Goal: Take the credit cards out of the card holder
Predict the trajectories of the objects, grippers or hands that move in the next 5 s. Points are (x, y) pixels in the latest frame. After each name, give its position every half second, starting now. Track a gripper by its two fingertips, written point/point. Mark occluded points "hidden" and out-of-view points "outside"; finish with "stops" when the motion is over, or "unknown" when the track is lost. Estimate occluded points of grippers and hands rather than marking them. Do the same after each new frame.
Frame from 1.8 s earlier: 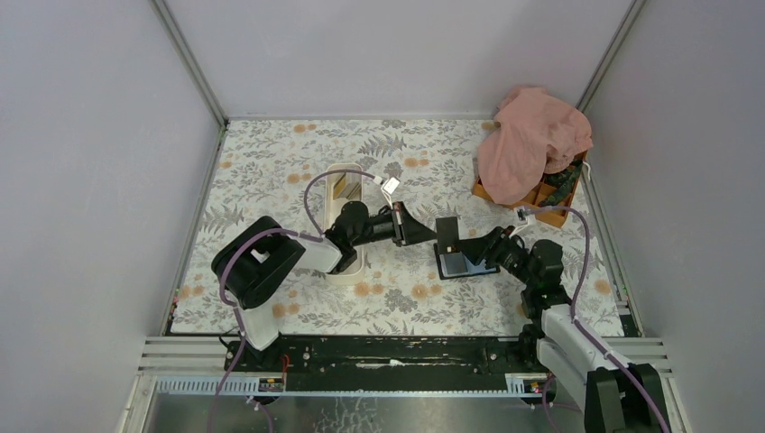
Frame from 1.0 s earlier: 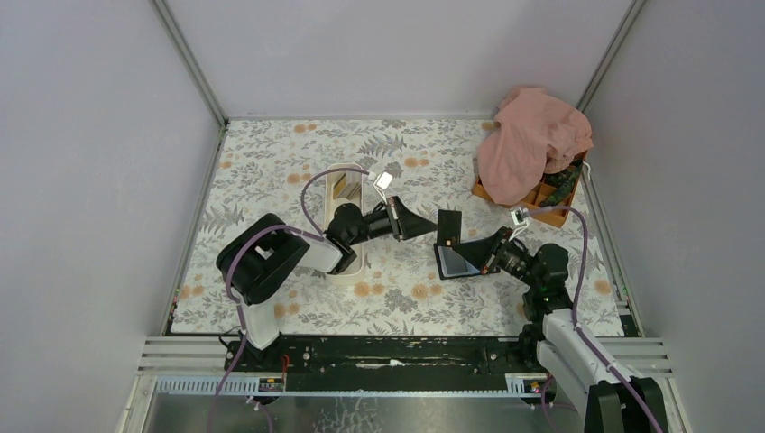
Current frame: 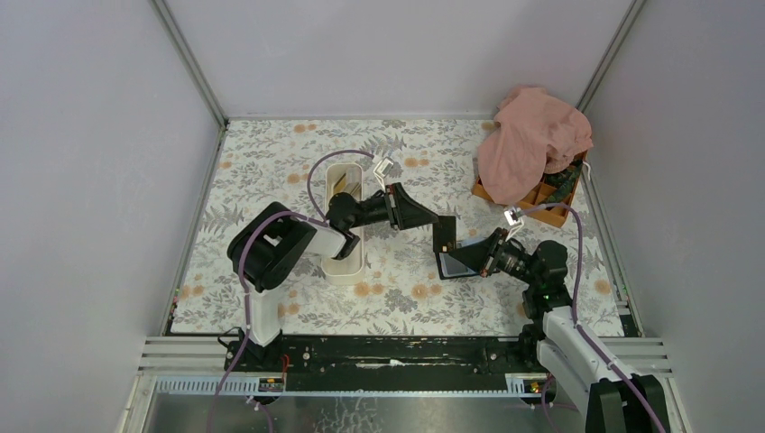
black credit card: (445, 233) (443, 236) (443, 237) (419, 213) (371, 186) (328, 180) (336, 181) hidden hidden hidden hidden
robot's left gripper: (437, 213)/(437, 215) (437, 217)/(437, 217) (437, 219)/(437, 219) (417, 202)/(417, 202) (364, 161)/(364, 161) (322, 168)/(322, 168) (326, 167)/(326, 167) (335, 168)/(335, 168) (338, 168)/(343, 168) (331, 163)/(349, 164) (328, 162)/(353, 161)
robot's right gripper: (451, 252)/(451, 252) (450, 253)/(450, 253) (450, 254)/(450, 254) (455, 248)/(463, 244) (464, 250)/(475, 250) stops

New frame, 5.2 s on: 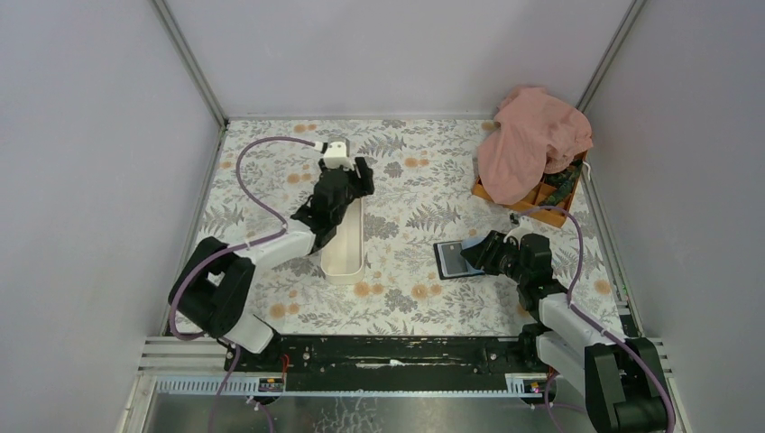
robot's left gripper: (353, 170)/(375, 170) (442, 231)/(442, 231) (454, 258)/(454, 258) (447, 273)/(447, 273) (446, 271)/(446, 271) (446, 271)/(446, 271) (439, 265)/(439, 265) (430, 259)/(430, 259) (432, 256)/(432, 256) stops
robot's right gripper: (462, 251)/(472, 252) (467, 252)/(468, 252) (468, 256)/(468, 256) (468, 255)/(468, 255) (463, 253)/(470, 255) (455, 252)/(460, 253) (458, 253)/(464, 254) (457, 248)/(465, 250) (449, 246)/(460, 250) (445, 246)/(455, 249) (441, 246)/(451, 248)

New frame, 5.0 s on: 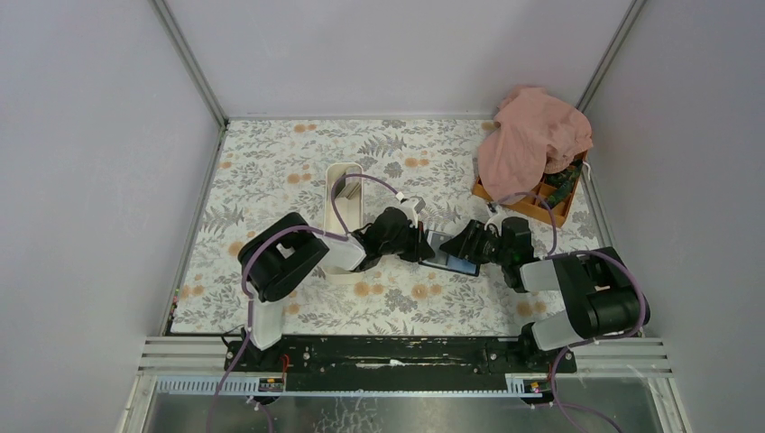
black card holder with blue sleeves: (452, 254) (451, 251) (446, 250) (445, 251) (442, 252) stops
robot's left gripper: (434, 254)/(434, 254) (434, 254)/(434, 254) (435, 255)/(435, 255) (435, 256)/(435, 256) (425, 254)/(428, 255) (418, 256)/(422, 257) (409, 252)/(417, 253) (418, 243)/(429, 242) (413, 247)/(424, 245) stops
robot's right gripper: (441, 246)/(451, 249) (444, 245)/(454, 248) (435, 244)/(445, 246) (431, 248)/(440, 250) (431, 251)/(439, 252) (429, 252)/(435, 252) (428, 249)/(433, 250) (434, 253)/(442, 254) stops

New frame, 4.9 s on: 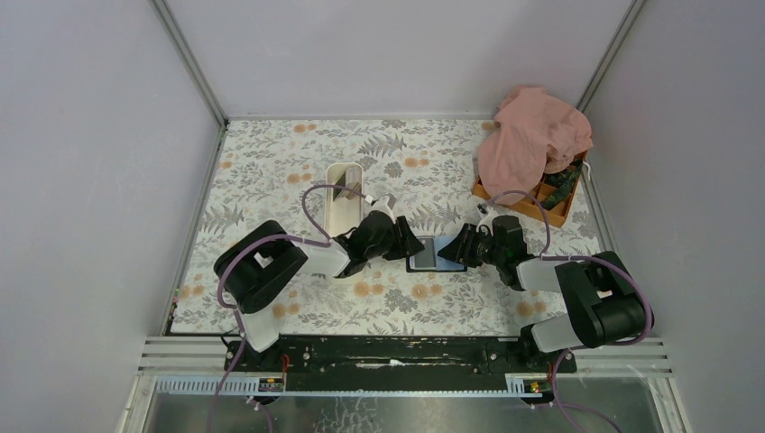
robot's left gripper: (411, 249)/(424, 247) (413, 247)/(426, 245) (417, 244)/(430, 242) (412, 252)/(426, 251) (413, 255)/(427, 254) (412, 257)/(426, 255) (412, 258)/(426, 256) (412, 259)/(426, 257) (414, 259)/(427, 258) (420, 259)/(434, 257) (428, 252)/(441, 250)

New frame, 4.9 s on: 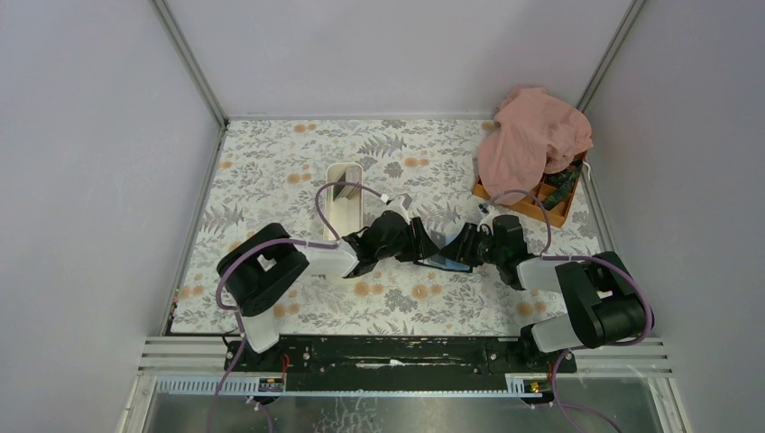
black card holder with blue sleeves: (446, 251) (452, 250) (457, 250) stops
robot's right gripper: (440, 251)/(447, 253) (442, 249)/(452, 251) (445, 246)/(461, 250) (448, 244)/(463, 249) (446, 242)/(463, 248) (458, 237)/(479, 244) (472, 243)/(490, 251) stops

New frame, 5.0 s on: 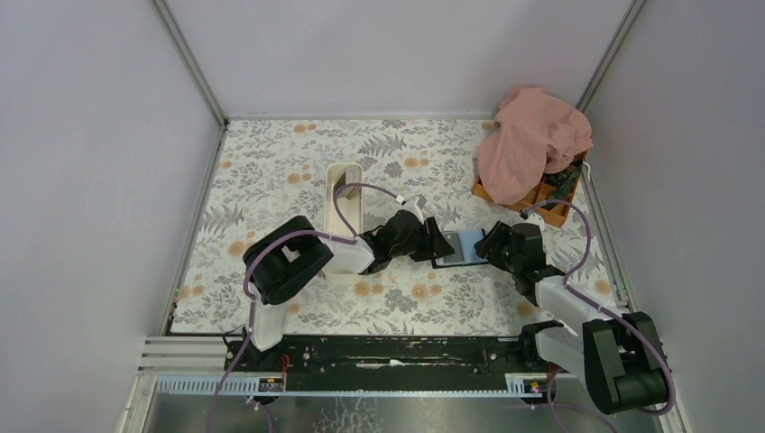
robot's left gripper: (442, 253)/(455, 251) (444, 251)/(457, 249) (448, 245)/(461, 243) (455, 241)/(467, 238) (462, 240)/(474, 237) (468, 241)/(481, 238) (451, 246)/(463, 243) (458, 237)/(470, 235) (454, 237)/(467, 234) (457, 237)/(469, 234) (461, 236)/(467, 234)
robot's right gripper: (476, 244)/(493, 251) (476, 243)/(493, 251) (476, 243)/(493, 251) (476, 243)/(493, 250) (477, 246)/(494, 254) (492, 237)/(508, 245) (492, 257)/(492, 257) (492, 247)/(492, 247) (485, 248)/(485, 248) stops

